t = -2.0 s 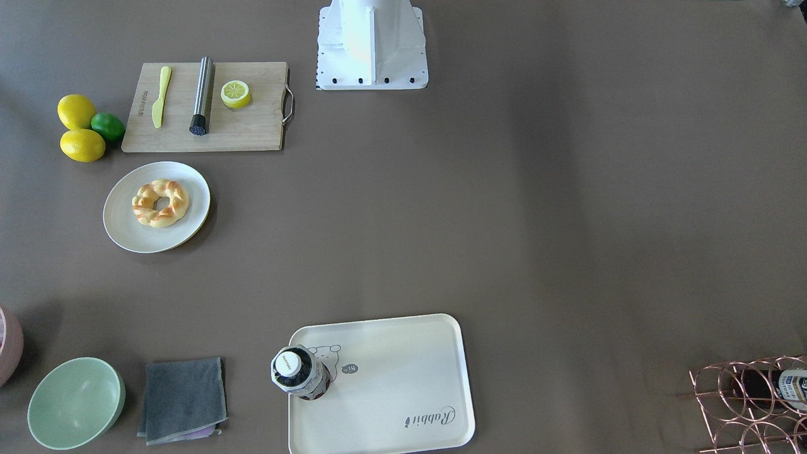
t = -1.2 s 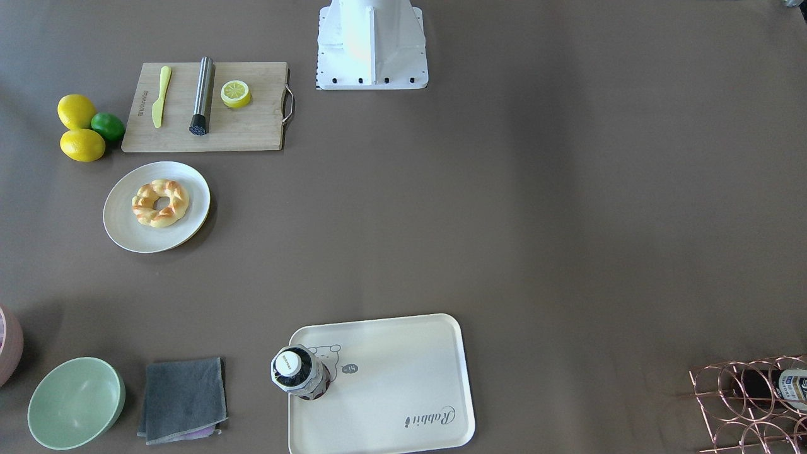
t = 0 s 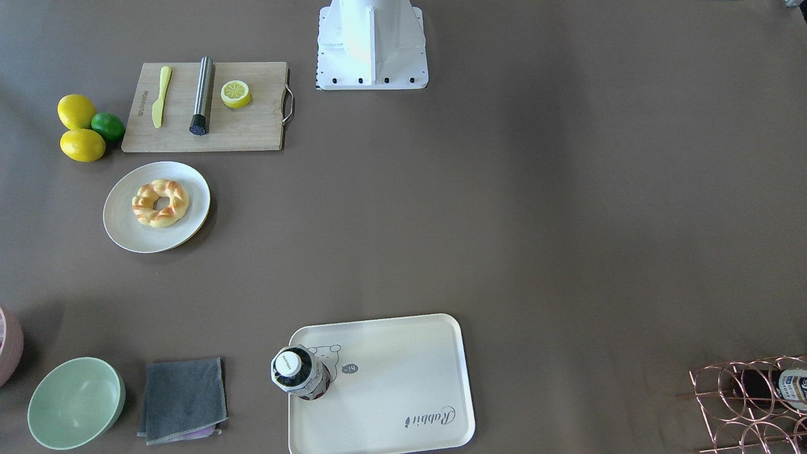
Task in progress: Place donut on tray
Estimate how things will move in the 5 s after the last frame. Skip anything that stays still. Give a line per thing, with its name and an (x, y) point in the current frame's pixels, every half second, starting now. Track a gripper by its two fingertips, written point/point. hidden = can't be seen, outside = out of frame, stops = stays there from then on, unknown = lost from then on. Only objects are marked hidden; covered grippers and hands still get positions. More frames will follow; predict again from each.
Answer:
white round plate: (156, 207) (156, 207) (156, 207) (156, 207) (156, 207) (156, 207) (156, 207) (156, 207) (169, 208) (184, 209) (215, 205)
golden twisted donut: (160, 203) (160, 203) (160, 203) (160, 203) (160, 203) (160, 203) (160, 203) (160, 203) (173, 203) (188, 203) (219, 199)
robot's right gripper: outside outside outside outside outside (26, 175)/outside (97, 200)/(58, 204) (122, 217)/(89, 220) (124, 220)/(105, 221) (130, 213)/(127, 214) (175, 207)/(173, 208)

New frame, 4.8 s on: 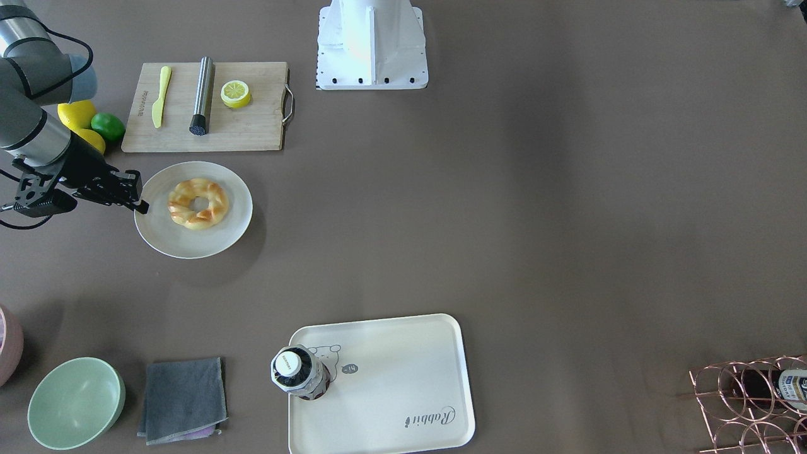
white round plate: (193, 209) (247, 198) (301, 188) (343, 177) (362, 167) (381, 157) (386, 152) (391, 146) (396, 141) (426, 228) (422, 286)
golden twisted donut: (198, 203) (251, 192) (304, 181) (346, 171) (364, 161) (383, 152) (389, 146) (394, 141) (398, 135) (421, 218) (415, 276)
robot's left gripper: outside outside/(788, 105) (720, 152)/(674, 136) (550, 168)/(505, 154) (490, 155)/(446, 142) (468, 149)/(429, 137) (456, 148)/(434, 142) (447, 146)/(445, 145) (454, 153)/(452, 153) (480, 227)/(478, 228) (487, 310)/(485, 311)
robot's right gripper: (153, 210)/(151, 211) (213, 195)/(211, 195) (284, 176)/(282, 176) (315, 166)/(313, 166) (327, 158)/(325, 158) (333, 150)/(331, 150) (342, 141)/(340, 142) (346, 133)/(343, 134) (351, 129)/(324, 132) (295, 123)/(255, 126) (192, 133)/(150, 138)

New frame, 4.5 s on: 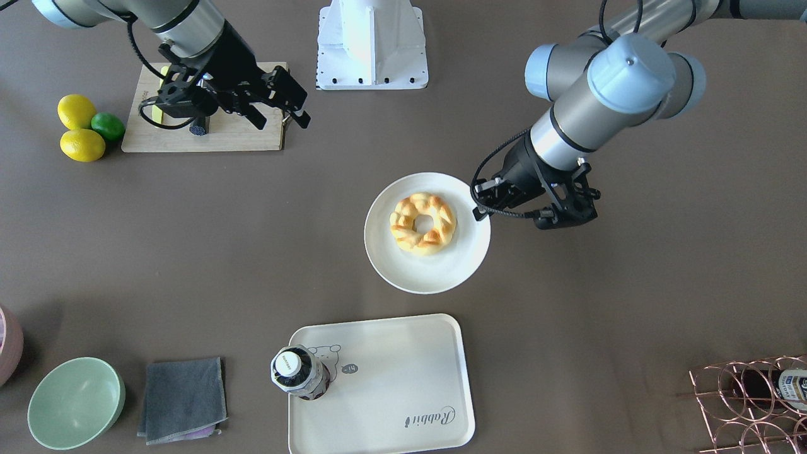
white round plate: (427, 233) (421, 290) (415, 346) (411, 383) stops
golden twisted donut: (422, 223) (415, 279) (407, 336) (402, 373) stops
robot's left gripper: (481, 234)/(479, 234) (485, 314)/(483, 315) (459, 345)/(458, 346) (444, 344)/(443, 346) (445, 344)/(443, 345) (456, 331)/(437, 344) (531, 267)/(500, 284) (660, 189)/(630, 188) (795, 153)/(753, 138) outside outside
robot's right gripper: (289, 124)/(249, 126) (185, 133)/(142, 138) (85, 124)/(40, 134) (51, 125)/(5, 134) (43, 125)/outside (43, 127)/outside (38, 130)/outside outside outside outside outside

